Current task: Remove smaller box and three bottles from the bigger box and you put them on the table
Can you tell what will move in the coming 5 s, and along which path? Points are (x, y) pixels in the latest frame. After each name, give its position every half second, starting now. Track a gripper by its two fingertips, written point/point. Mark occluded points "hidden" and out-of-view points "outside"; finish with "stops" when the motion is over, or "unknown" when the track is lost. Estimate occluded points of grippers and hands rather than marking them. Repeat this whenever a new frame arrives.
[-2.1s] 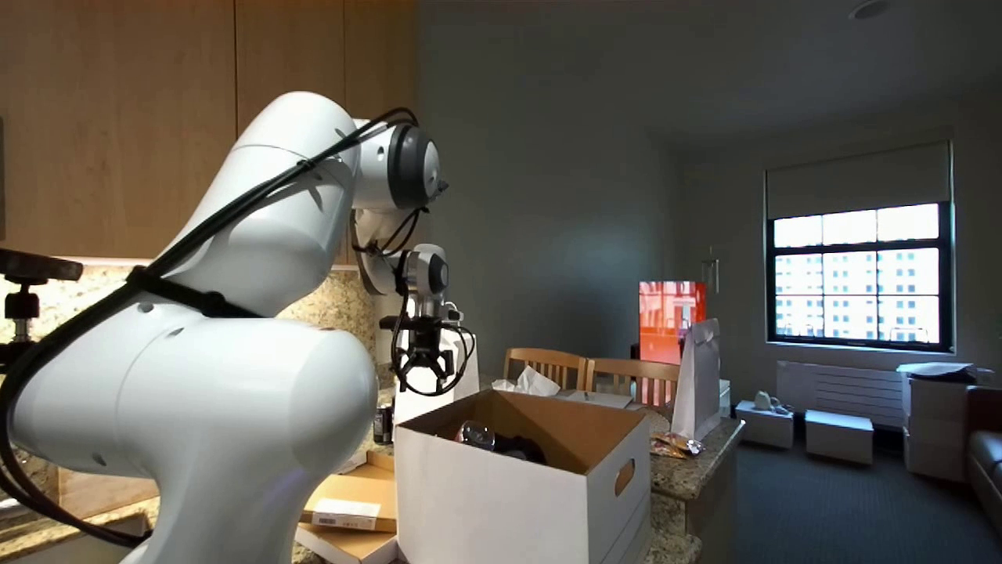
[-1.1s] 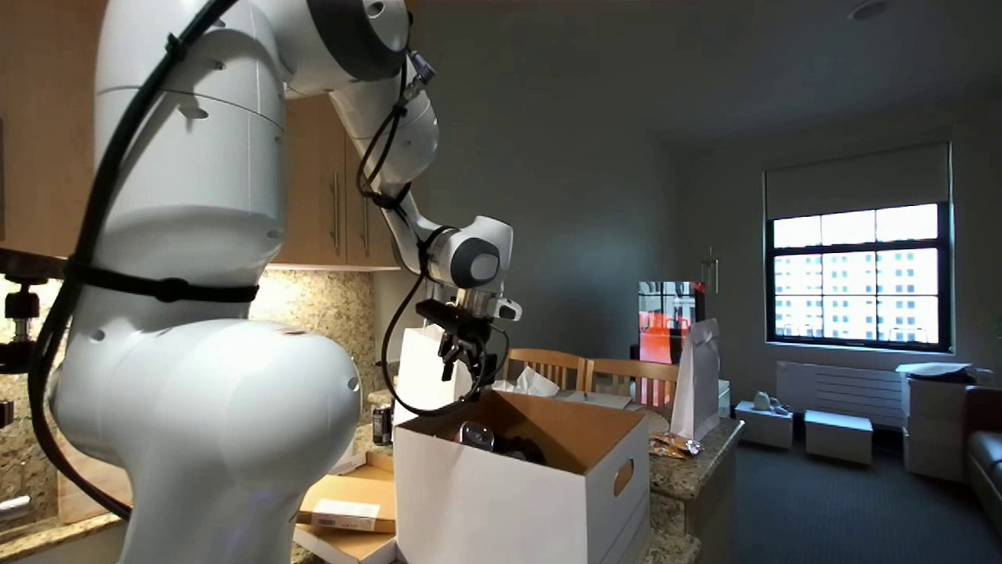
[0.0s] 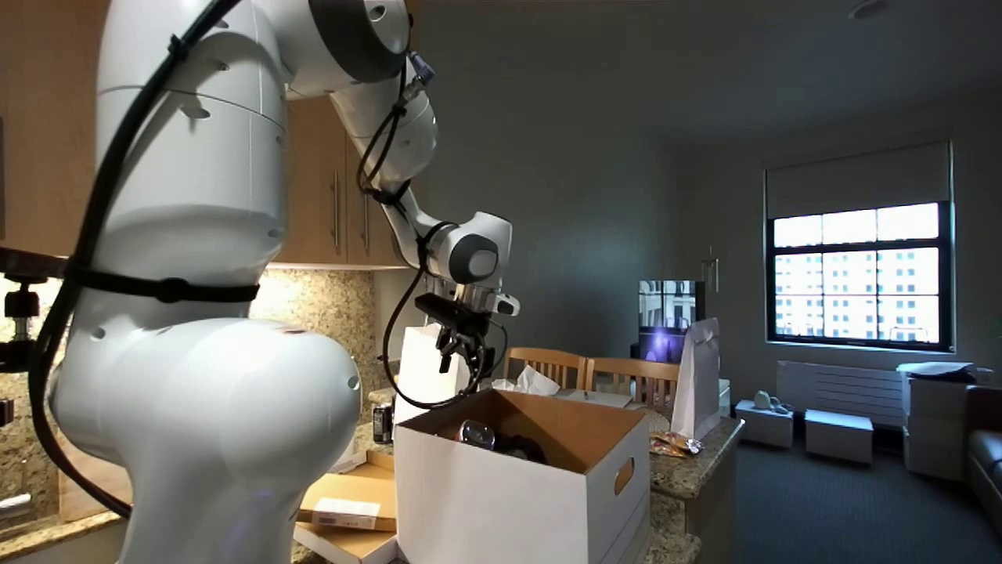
gripper: (470, 393)/(445, 374) (491, 388)/(462, 373) (520, 395)/(480, 384) (532, 391)/(488, 381) (532, 391)/(488, 381) (517, 398)/(474, 389) (512, 428)/(466, 416) (496, 459)/(448, 442) (485, 452)/(450, 441) (482, 451)/(451, 441) (491, 441)/(460, 432)

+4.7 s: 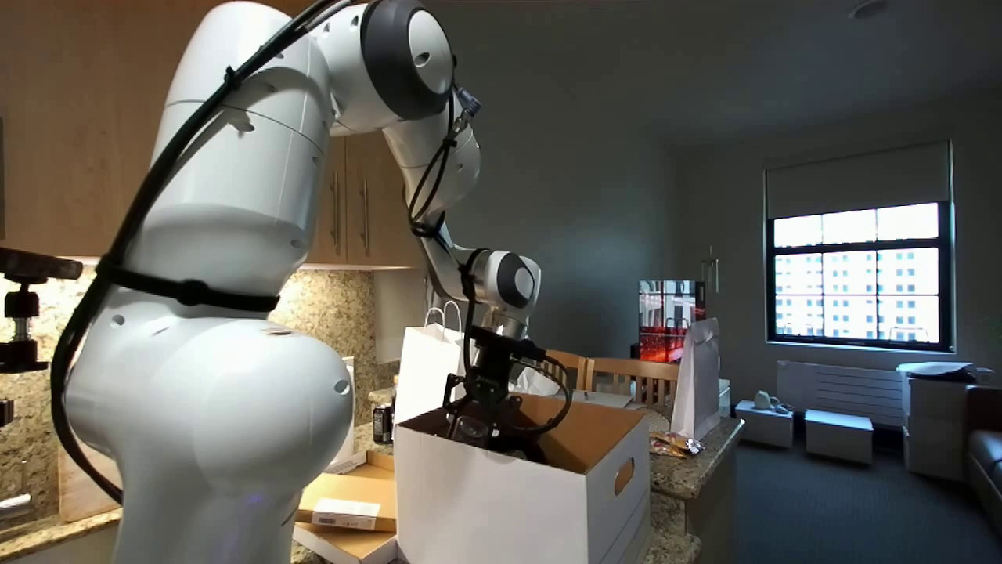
clear plastic bottle with red label: (471, 448) (483, 428) (495, 407) (472, 391) (443, 375) (413, 363) (366, 410) (373, 447) (380, 500) (391, 503) (391, 503)
gripper: (483, 451)/(452, 440) (495, 434)/(464, 426) (514, 407)/(483, 401) (512, 359)/(483, 351) (490, 347)/(462, 340) (427, 365)/(400, 360) (378, 395)/(351, 394) (372, 407)/(340, 405) (372, 413)/(330, 409) (377, 413)/(336, 410) (415, 378)/(375, 379)

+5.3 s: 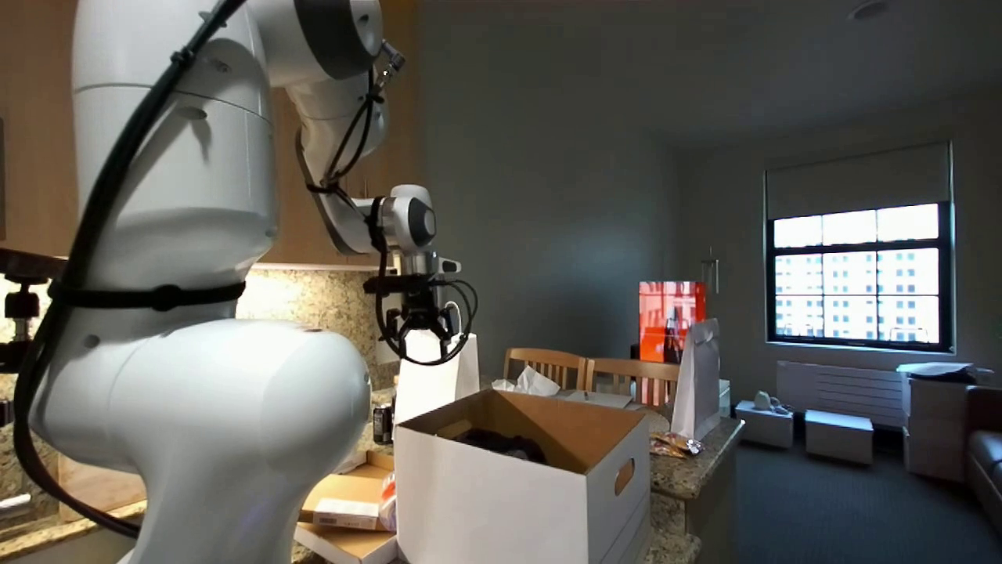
gripper: (441, 359)/(404, 359) (513, 375)/(474, 373) (547, 413)/(502, 408) (551, 422)/(506, 416) (549, 422)/(504, 417) (530, 435)/(487, 430) (547, 440)/(506, 445) (549, 444)/(506, 452) (547, 438)/(506, 445) (521, 440)/(486, 436) (535, 440)/(504, 429)

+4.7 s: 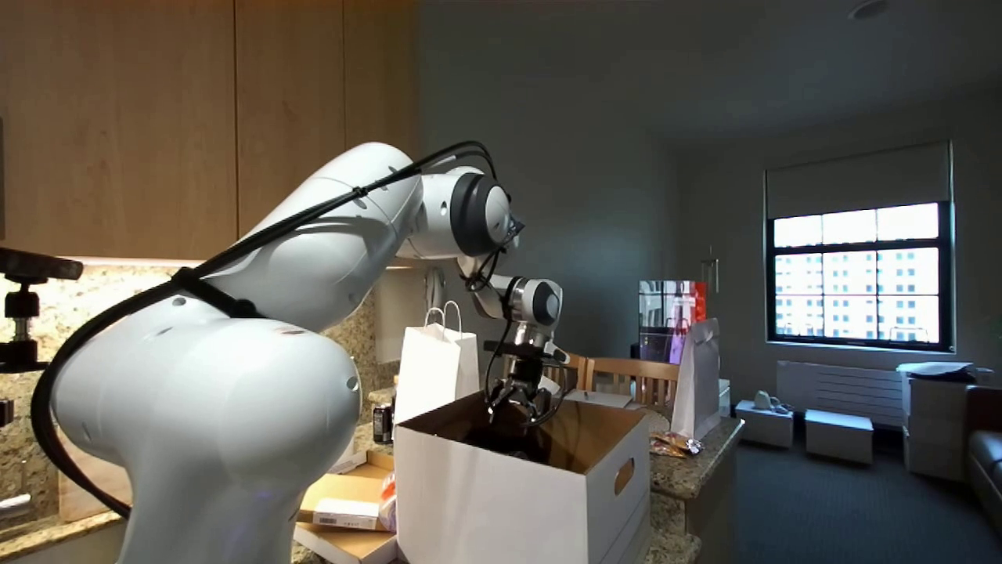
plastic bottle with blue and red label: (509, 468) (509, 468) (509, 468) (509, 468) (509, 468) (507, 469) (504, 469) (503, 456) (504, 436) (505, 418) (503, 391)
gripper: (526, 437)/(493, 428) (532, 451)/(500, 440) (535, 464)/(503, 453) (536, 470)/(506, 461) (529, 473)/(499, 464) (520, 475)/(493, 467) (508, 472)/(492, 468) (510, 445)/(496, 441) (511, 420)/(498, 417) (510, 399)/(497, 396) (508, 370)/(495, 368)

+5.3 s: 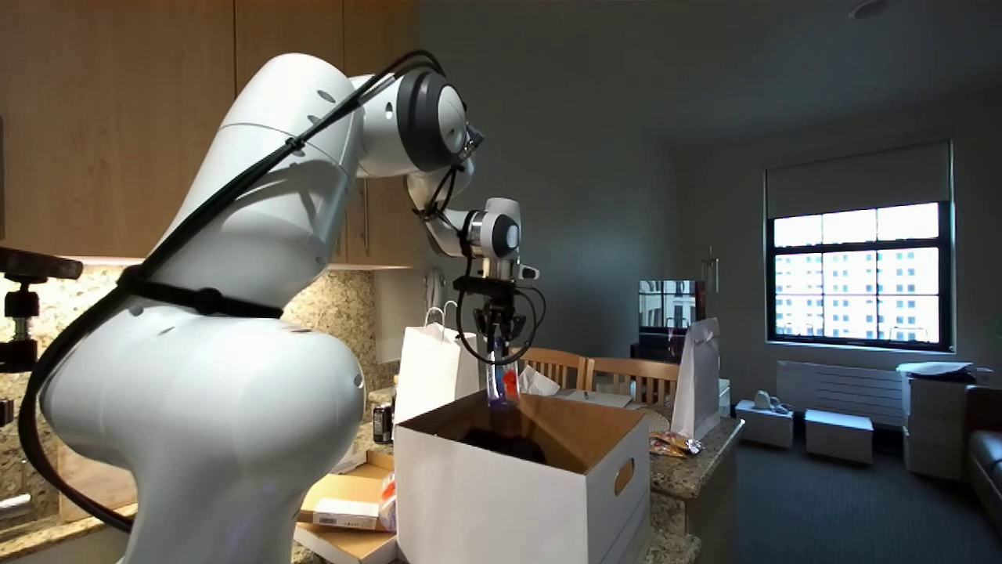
plastic bottle with blue and red label: (501, 374) (473, 364) (445, 354) (417, 357) (385, 381) (371, 397) (370, 405) (370, 412) (371, 453) (379, 463) (382, 462)
gripper: (504, 357)/(492, 354) (487, 337)/(474, 334) (451, 331)/(438, 328) (417, 341)/(403, 338) (383, 364)/(368, 361) (356, 392)/(341, 388) (353, 403)/(338, 400) (367, 391)/(352, 387) (370, 390)/(355, 386) (367, 390)/(352, 386) (378, 410)/(363, 406)

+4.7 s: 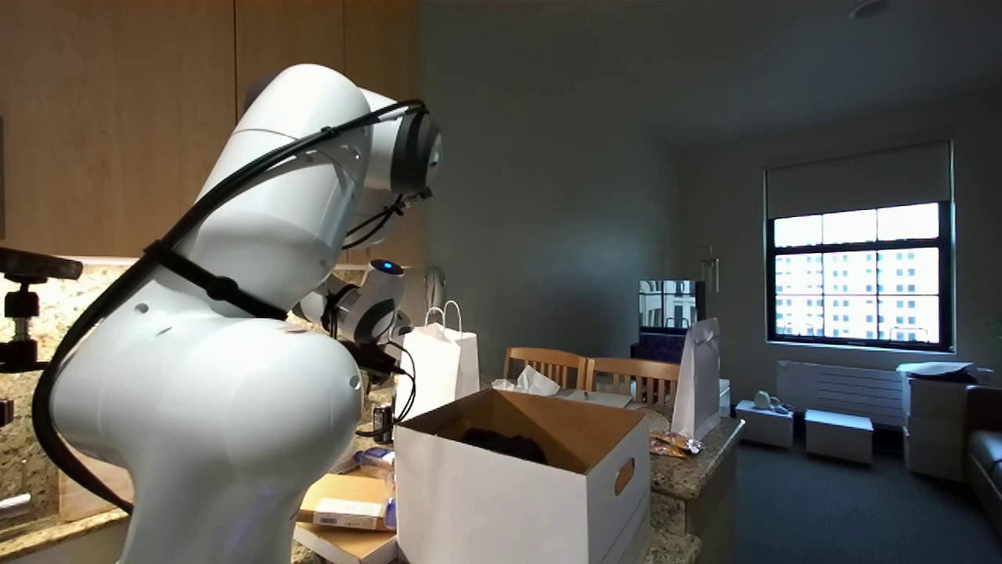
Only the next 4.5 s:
gripper: (367, 392)/(352, 387) (379, 412)/(365, 408) (357, 390)/(341, 386) (382, 358)/(353, 353) (422, 342)/(396, 339) (458, 334)/(434, 333) (486, 347)/(460, 349) (510, 344)/(478, 346) (507, 365)/(471, 361) (506, 378)/(469, 373)

